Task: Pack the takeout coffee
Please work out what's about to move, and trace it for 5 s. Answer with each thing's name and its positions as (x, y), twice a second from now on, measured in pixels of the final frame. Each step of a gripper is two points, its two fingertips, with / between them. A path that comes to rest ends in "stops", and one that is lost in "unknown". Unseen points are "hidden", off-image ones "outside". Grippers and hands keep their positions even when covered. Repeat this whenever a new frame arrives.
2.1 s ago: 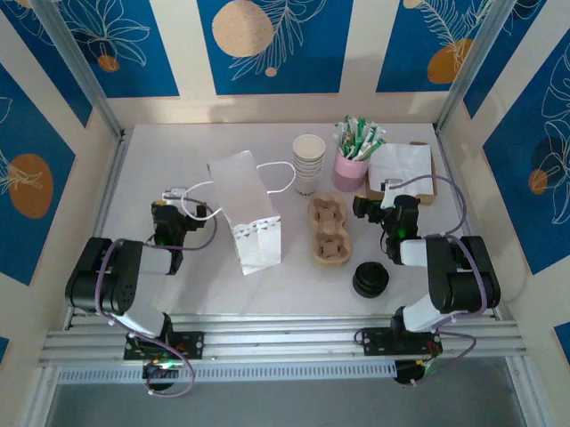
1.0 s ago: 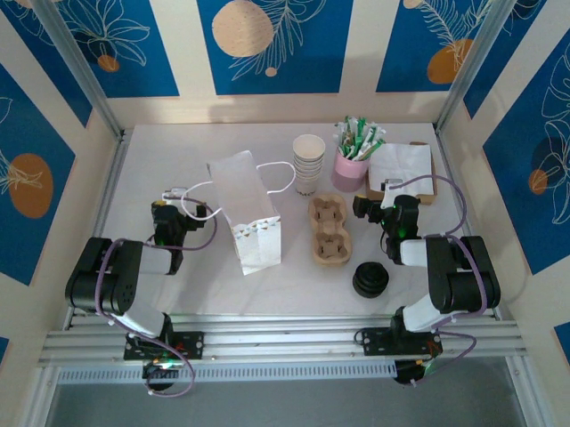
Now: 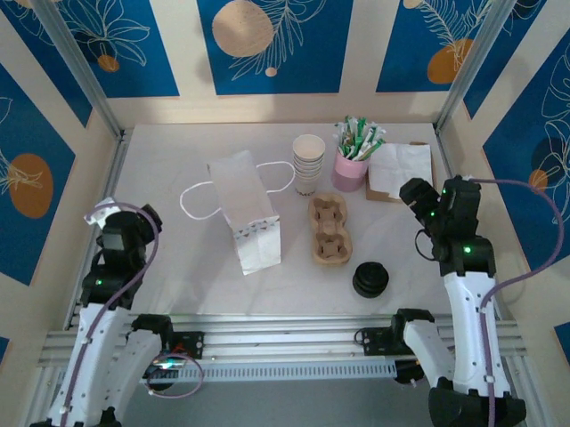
paper coffee cup: (308, 152) (308, 152) (308, 152) (308, 152) (308, 152) (308, 150) (305, 139) (311, 130) (315, 159) (297, 223) (269, 244)
robot's left gripper: (116, 228)/(143, 210) (154, 187)/(177, 176) (153, 200)/(177, 190) (178, 218)/(197, 207) (193, 214)/(205, 200) (198, 209)/(208, 195) (202, 203)/(211, 191) (204, 192)/(213, 181) (196, 184)/(209, 171) (177, 194)/(198, 178) (172, 237)/(189, 224)
robot's right gripper: (411, 187)/(431, 208) (372, 168)/(385, 184) (329, 166)/(345, 178) (316, 157)/(330, 169) (317, 150)/(326, 157) (319, 151)/(324, 155) (321, 138)/(322, 139) (330, 122)/(331, 122) (341, 156)/(342, 156) (312, 224)/(313, 224) (278, 248)/(278, 248)

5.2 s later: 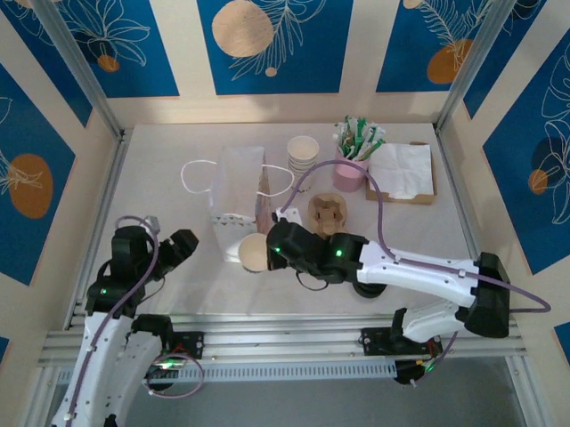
white paper bag: (240, 204) (241, 185) stops
paper coffee cup: (257, 253) (265, 225) (281, 250) (285, 254) stops
robot's left gripper: (179, 250)/(194, 237) (201, 259)/(213, 246) (223, 265)/(237, 255) (226, 265)/(242, 255) (228, 265)/(244, 256) (226, 267)/(244, 259) (226, 272)/(246, 264) stops
robot's right gripper: (272, 244)/(273, 243) (281, 220)/(282, 220) (299, 243)/(299, 243) (300, 247)/(304, 247) (297, 246)/(304, 246) (342, 235)/(359, 241) (373, 259)/(397, 273) (362, 262)/(388, 275) (360, 265)/(387, 277) stops

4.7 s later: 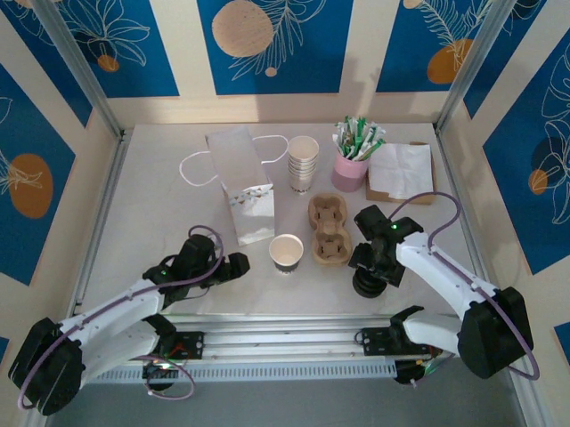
black cup lid: (371, 277) (371, 277) (374, 272) (359, 255) (320, 248) (294, 246) (289, 246) (287, 247) (286, 247) stops
robot's right gripper: (360, 267)/(387, 278) (361, 269)/(385, 278) (364, 268)/(387, 277) (353, 249)/(377, 257) (308, 248)/(332, 248) (286, 245)/(310, 244) (282, 245)/(306, 243) (280, 246)/(304, 245) (278, 246)/(303, 245) (275, 247)/(300, 245) (273, 246)/(297, 244)

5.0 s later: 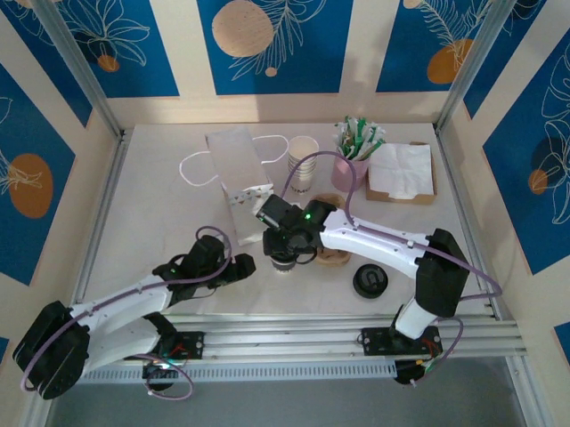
robot's left gripper: (233, 273)/(253, 265) (237, 274)/(257, 267) (235, 273)/(255, 266) (244, 273)/(259, 265) (256, 278)/(268, 269) (263, 273)/(272, 264) (267, 272)/(275, 262) (268, 270)/(276, 260) (263, 270)/(272, 262) (260, 269)/(271, 262) (237, 280)/(253, 273)

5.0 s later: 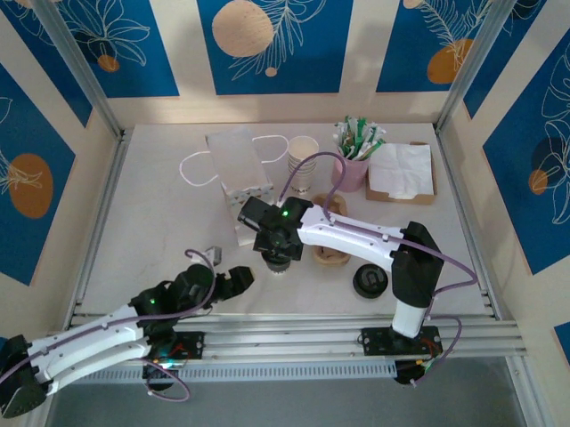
paper coffee cup: (277, 254) (286, 258) (291, 260) stops
black cup lid: (277, 249) (286, 253) (291, 255) stops
robot's left gripper: (237, 280)/(253, 273) (229, 277)/(248, 271) (229, 277)/(248, 271) (230, 273)/(249, 268) (229, 264)/(250, 261) stops
robot's right gripper: (266, 247)/(290, 251) (276, 251)/(300, 255) (279, 253)/(307, 257) (281, 246)/(310, 251) (317, 212)/(339, 213) (331, 213)/(345, 213) (325, 220)/(340, 220) (323, 225)/(338, 224) stops

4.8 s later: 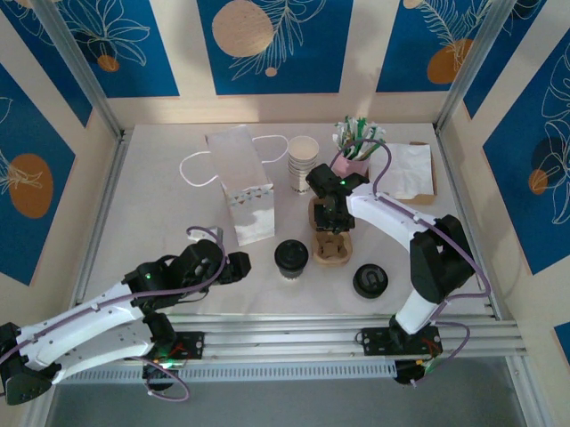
white paper bag: (241, 185) (241, 185) (241, 185) (241, 185) (241, 185) (241, 185) (243, 184) (245, 192) (244, 211) (239, 224) (235, 229)
brown pulp cup carrier: (330, 229) (330, 228) (332, 222) (343, 210) (333, 179) (308, 168) (291, 163) (276, 160) (259, 159) (242, 163) (230, 171)
robot's left gripper: (226, 263)/(247, 260) (225, 264)/(247, 260) (222, 263)/(244, 260) (190, 223)/(218, 227) (179, 180)/(203, 177) (207, 169)/(221, 166) (216, 170)/(222, 168) (221, 174)/(221, 174) (218, 194)/(218, 194) (215, 211)/(215, 211) (202, 224)/(216, 211)
robot's right gripper: (324, 227)/(336, 227) (325, 227)/(336, 227) (327, 221)/(339, 221) (337, 208)/(349, 209) (329, 180)/(342, 180) (298, 168)/(311, 167) (287, 164)/(300, 162) (275, 164)/(288, 161) (255, 164)/(269, 162) (234, 168)/(248, 165) (226, 173)/(240, 172)

